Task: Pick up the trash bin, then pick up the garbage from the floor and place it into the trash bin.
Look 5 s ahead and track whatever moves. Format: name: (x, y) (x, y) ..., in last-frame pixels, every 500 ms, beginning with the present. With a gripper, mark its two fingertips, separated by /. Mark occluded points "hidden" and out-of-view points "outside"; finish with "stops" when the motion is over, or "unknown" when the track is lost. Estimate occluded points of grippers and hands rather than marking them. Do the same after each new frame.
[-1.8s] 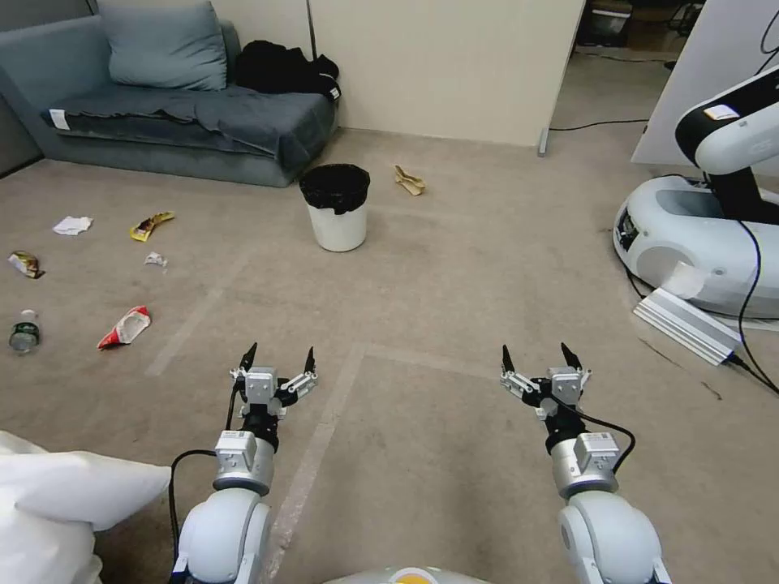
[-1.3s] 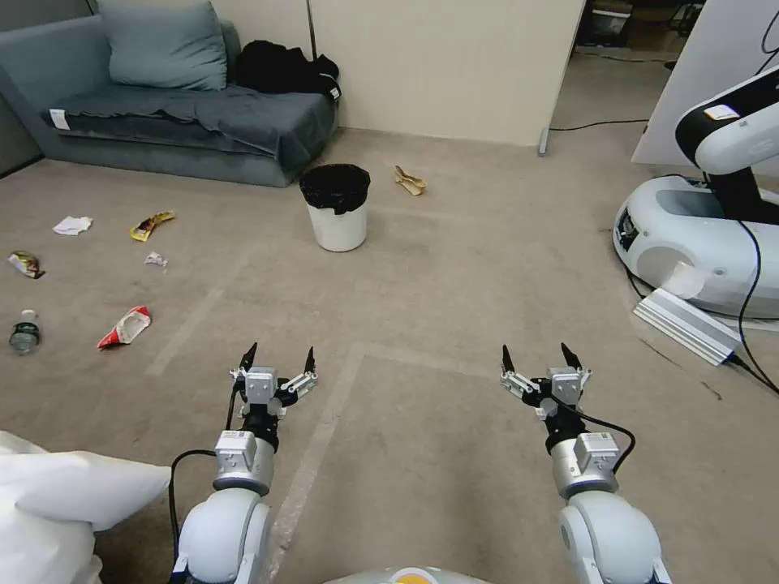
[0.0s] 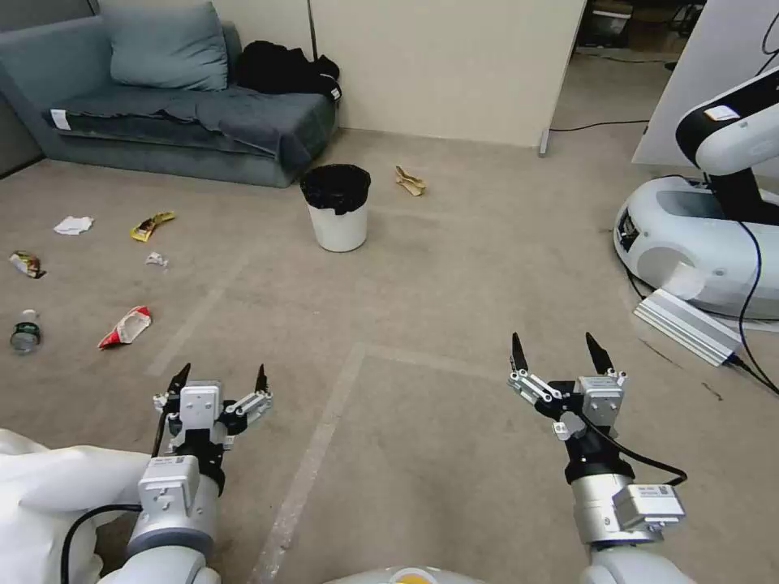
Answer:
white trash bin with black liner: (336, 207) (336, 211) (332, 226) (327, 247) (321, 273) (315, 300) (308, 332) (300, 366) (298, 375) stops
brown paper bag: (410, 182) (410, 186) (410, 196) (411, 210) (413, 228) (415, 246) (418, 265) (420, 285) stops
yellow snack wrapper: (150, 225) (148, 228) (134, 244) (118, 264) (96, 289) (73, 315) (48, 344) (22, 374) (15, 382) stops
robot's left gripper: (190, 367)/(263, 366) (203, 368)/(274, 369) (202, 367)/(272, 369) (199, 367)/(270, 369) (198, 368)/(270, 370) (192, 369)/(265, 371) (199, 363)/(271, 366) (196, 360)/(269, 363) (197, 359)/(268, 361) (192, 345)/(257, 337) (210, 344)/(265, 333)
robot's right gripper: (587, 337)/(516, 337) (585, 338)/(515, 339) (585, 335)/(515, 337) (584, 335)/(514, 337) (580, 334)/(511, 336) (575, 334)/(506, 337) (582, 332)/(511, 336) (577, 329)/(507, 333) (577, 330)/(507, 334) (577, 335)/(508, 340) (572, 345)/(504, 352)

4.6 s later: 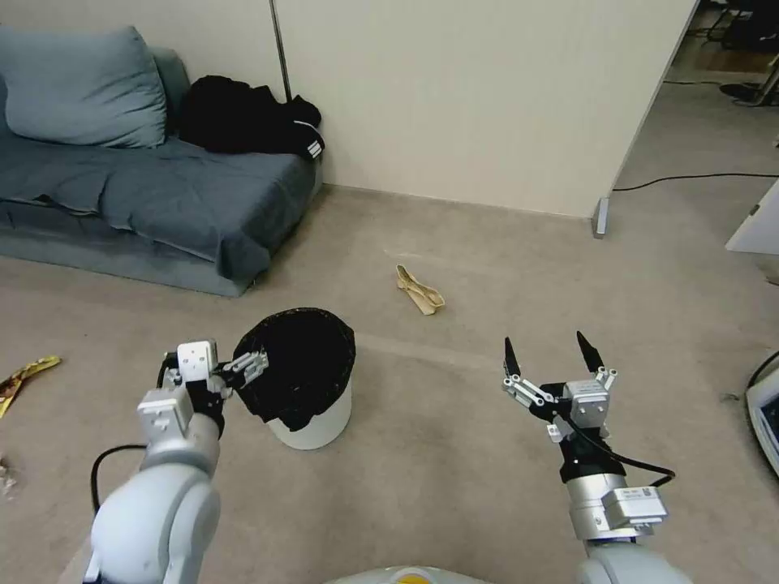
robot's left gripper: (194, 342)/(258, 334) (212, 347)/(264, 335) (210, 352)/(258, 339) (234, 372)/(263, 364) (247, 377)/(252, 376) (244, 380)/(246, 379) (238, 360)/(240, 360) (233, 345)/(235, 344) (225, 358)/(228, 357) (230, 361)/(233, 360) (236, 363)/(239, 363)
robot's right gripper: (577, 336)/(508, 342) (572, 346)/(504, 353) (572, 350)/(504, 356) (572, 349)/(504, 356) (572, 346)/(504, 353) (576, 343)/(506, 351) (577, 336)/(507, 343) (573, 332)/(503, 339) (556, 333)/(489, 340) (541, 335)/(475, 345) (543, 336)/(477, 347)

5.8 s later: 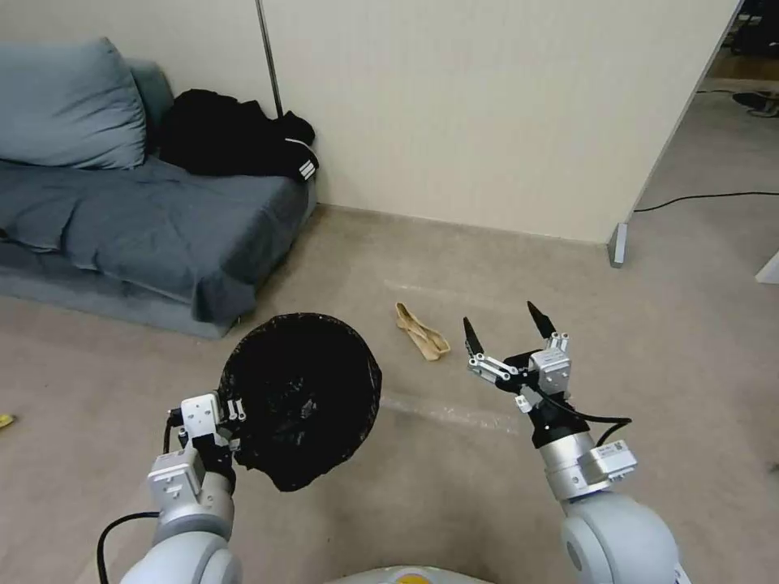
white trash bin with black liner: (302, 398) (304, 386) (302, 382) (302, 387) (303, 392) (303, 396) stops
brown paper bag: (421, 333) (424, 370) (427, 415) (427, 416) (426, 418) (426, 418) (425, 418) (424, 417) (422, 416) (420, 415) (420, 327)
robot's left gripper: (227, 381)/(230, 380) (232, 370)/(235, 369) (232, 364)/(235, 364) (230, 372)/(233, 372) (233, 377)/(235, 377) stops
robot's right gripper: (528, 306)/(466, 321) (516, 321)/(456, 337) (494, 341)/(437, 358) (470, 348)/(417, 369) (445, 370)/(398, 390) (433, 395)/(392, 418) (437, 405)/(401, 428) (430, 410)/(411, 423) (425, 417)/(424, 418) (427, 408)/(427, 408) (432, 322)/(431, 322)

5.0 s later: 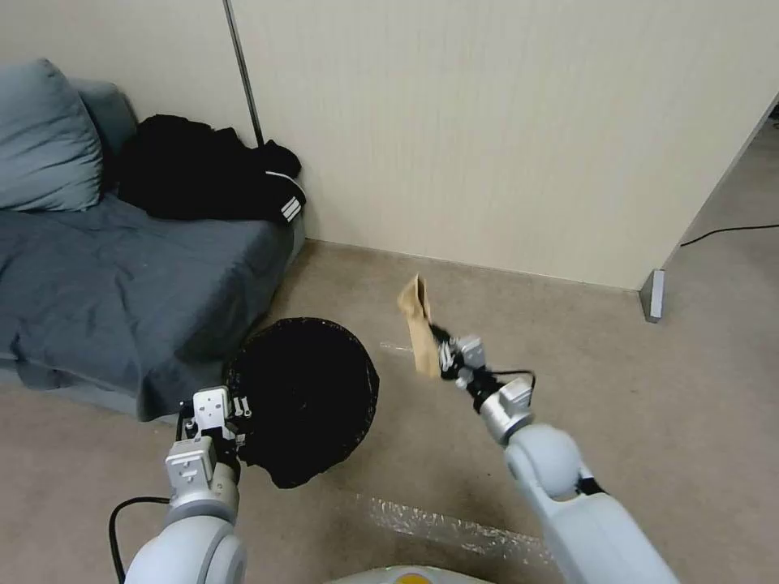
white trash bin with black liner: (302, 399) (304, 400) (307, 400) (309, 401) (308, 403) (304, 403) (300, 403) (310, 397) (317, 393) (314, 396) (305, 406)
brown paper bag: (420, 327) (351, 287) (312, 350) (299, 395) (294, 416) (292, 419) (289, 418) (301, 410) (310, 406) (306, 409) (295, 420)
robot's left gripper: (232, 380)/(235, 379) (236, 380)/(238, 380) (238, 380)/(240, 380) (240, 381)/(242, 381) (239, 384)/(241, 383) (237, 383)/(239, 382) (229, 384)/(232, 383) (240, 378)/(242, 377) (254, 376)/(256, 376) (245, 380)/(248, 379) (236, 391)/(239, 391)
robot's right gripper: (432, 322)/(431, 322) (373, 295)/(373, 295) (321, 362)/(321, 362) (328, 370)/(320, 378) (338, 365)/(306, 400) (397, 282)/(338, 327) (527, 317)/(463, 328) (504, 318)/(444, 330) (500, 318)/(439, 330) (488, 323)/(429, 334) (486, 319)/(427, 332)

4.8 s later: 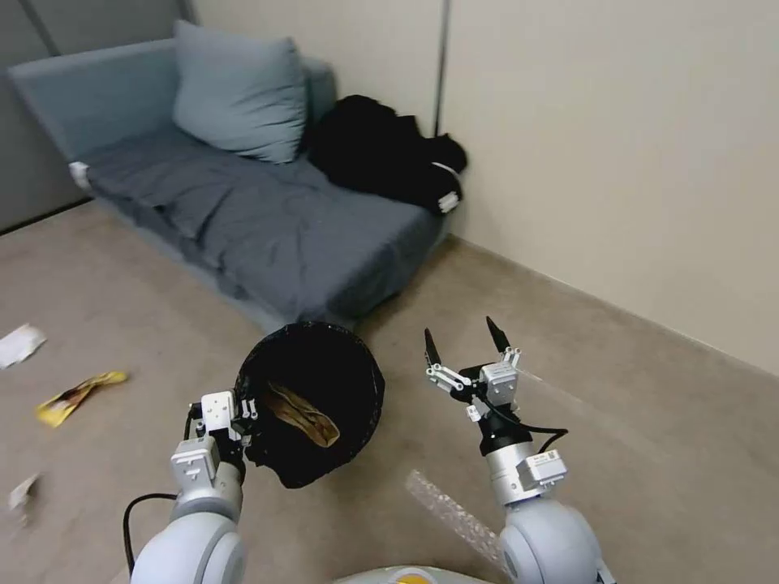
white trash bin with black liner: (309, 400) (299, 415) (299, 420) (298, 416) (300, 415) (301, 413) (298, 409) (296, 401) (296, 396) (294, 396) (288, 393)
brown paper bag: (301, 414) (287, 429) (286, 434) (285, 430) (287, 429) (287, 428) (285, 422) (282, 414) (283, 409) (280, 409) (275, 406)
yellow snack wrapper: (77, 397) (184, 335) (270, 302) (348, 288) (398, 283) (419, 283) (419, 283) (419, 283) (419, 293) (419, 319) (421, 349)
robot's left gripper: (242, 384)/(244, 384) (230, 394)/(232, 394) (228, 399)/(231, 399) (228, 397)/(230, 397) (230, 397)/(232, 396) (231, 394)/(234, 393) (221, 391)/(224, 390) (227, 379)/(230, 379) (229, 379)/(231, 378) (221, 378)/(223, 377) (215, 376)/(218, 375)
robot's right gripper: (488, 320)/(428, 332) (487, 315)/(427, 327) (490, 314)/(431, 326) (488, 314)/(429, 326) (489, 313)/(430, 326) (490, 312)/(431, 325) (482, 313)/(424, 325) (477, 330)/(420, 341) stops

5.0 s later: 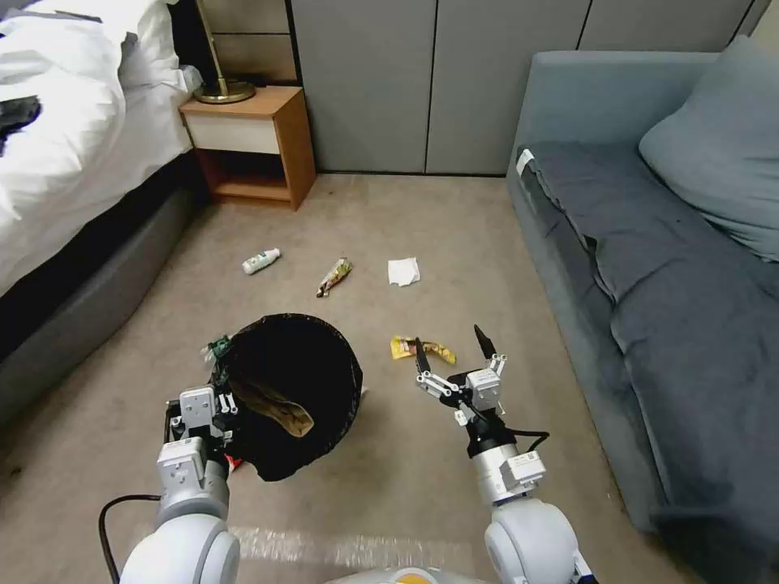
yellow snack wrapper: (421, 349) (422, 386) (425, 397) (425, 397) (425, 397) (425, 397) (424, 397) (422, 397) (418, 398) (418, 396) (422, 353)
robot's left gripper: (215, 376)/(218, 375) (214, 375)/(217, 375) (213, 375)/(216, 374) (209, 375)/(211, 375) (204, 375)/(207, 374) (204, 378)/(207, 378) (208, 385)/(211, 384) (205, 389)/(207, 388) (205, 386)/(208, 386) stops
robot's right gripper: (474, 329)/(418, 341) (473, 329)/(417, 342) (472, 327)/(415, 341) (476, 323)/(426, 343) (435, 338)/(404, 372) (429, 374)/(411, 412) (447, 371)/(432, 407) (439, 365)/(425, 396) (431, 386)/(424, 399) (429, 391)/(429, 391) (435, 359)/(435, 359)

